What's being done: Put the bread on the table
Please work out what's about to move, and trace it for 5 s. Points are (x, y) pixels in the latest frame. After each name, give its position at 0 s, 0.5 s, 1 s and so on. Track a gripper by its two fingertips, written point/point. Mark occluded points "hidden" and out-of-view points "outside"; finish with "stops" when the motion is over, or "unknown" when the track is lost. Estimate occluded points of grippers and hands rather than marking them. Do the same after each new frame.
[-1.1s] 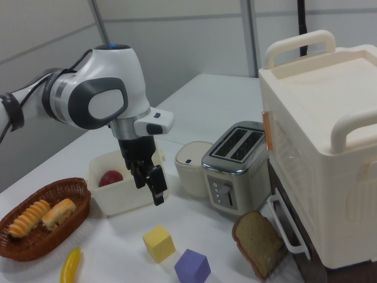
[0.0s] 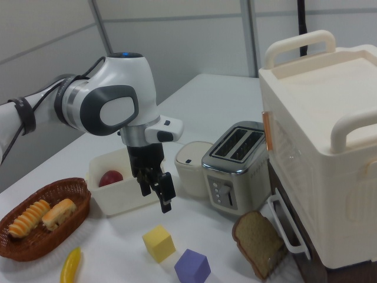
golden bread roll: (59, 214) (59, 214) (59, 214) (59, 214) (59, 214) (59, 214) (59, 206) (74, 213) (99, 234) (125, 255) (125, 256)
gripper: (167, 211)/(149, 196) (172, 219)/(154, 204) (170, 218)/(151, 204) (117, 196)/(99, 188) (81, 200)/(68, 193) (59, 210)/(49, 202) (60, 216)/(55, 213) (64, 190)/(61, 189) (99, 223)/(95, 222) (146, 229)/(125, 221) (169, 212)/(147, 201)

